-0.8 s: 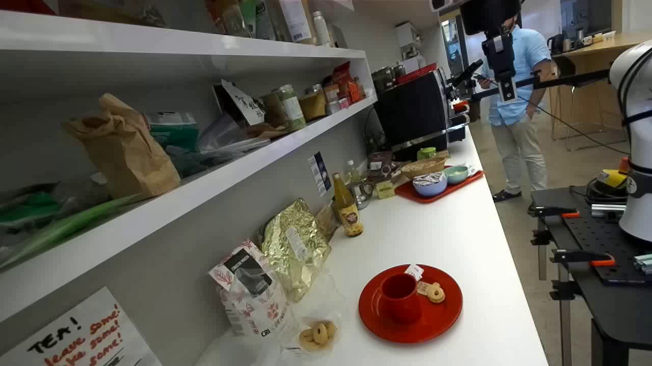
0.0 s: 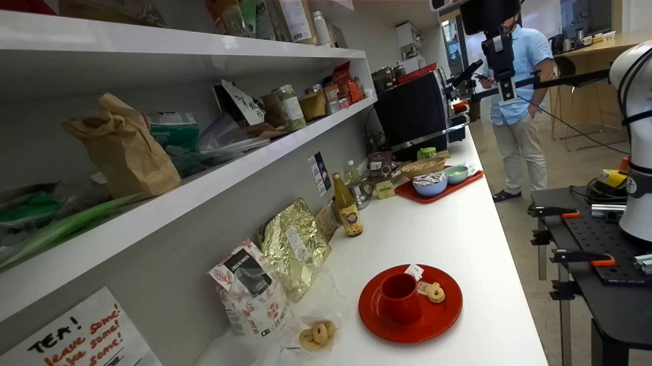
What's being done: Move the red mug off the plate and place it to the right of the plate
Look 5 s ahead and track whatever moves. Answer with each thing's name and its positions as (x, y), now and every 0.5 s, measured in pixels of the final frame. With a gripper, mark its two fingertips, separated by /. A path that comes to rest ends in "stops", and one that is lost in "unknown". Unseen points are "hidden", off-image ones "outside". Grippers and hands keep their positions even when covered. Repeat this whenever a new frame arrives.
gripper: (501, 86)/(505, 102) (450, 97)/(444, 108) (415, 139)/(405, 152) (419, 188)/(410, 205) (396, 203)/(384, 221) (399, 235)/(388, 257) (407, 253)/(397, 279) (406, 246)/(394, 270) (411, 247)/(398, 271) (415, 253)/(402, 278) (417, 263)/(403, 290)

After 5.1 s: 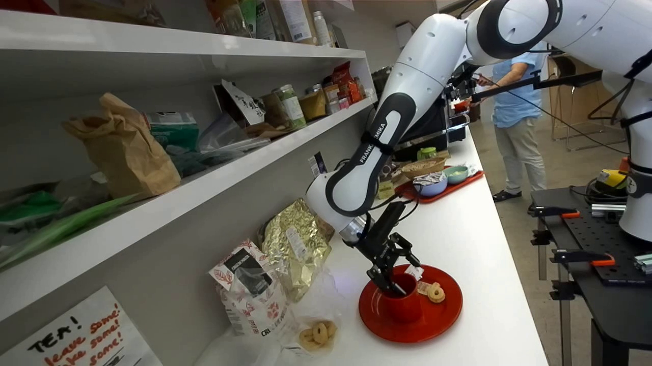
red mug: (399, 299) (401, 300) (404, 301) (399, 289) (402, 262) (408, 241) (421, 229) (429, 226) (438, 237) (444, 246) (448, 251)
gripper: (418, 266)/(405, 292) (423, 283)/(416, 298) (420, 290)/(419, 292) (411, 279)/(410, 281) (408, 251)/(407, 253) (423, 232)/(422, 233) (438, 218)/(437, 220) (443, 218)/(441, 220) (452, 227)/(450, 229) (462, 243)/(460, 245) (464, 245)/(463, 247)

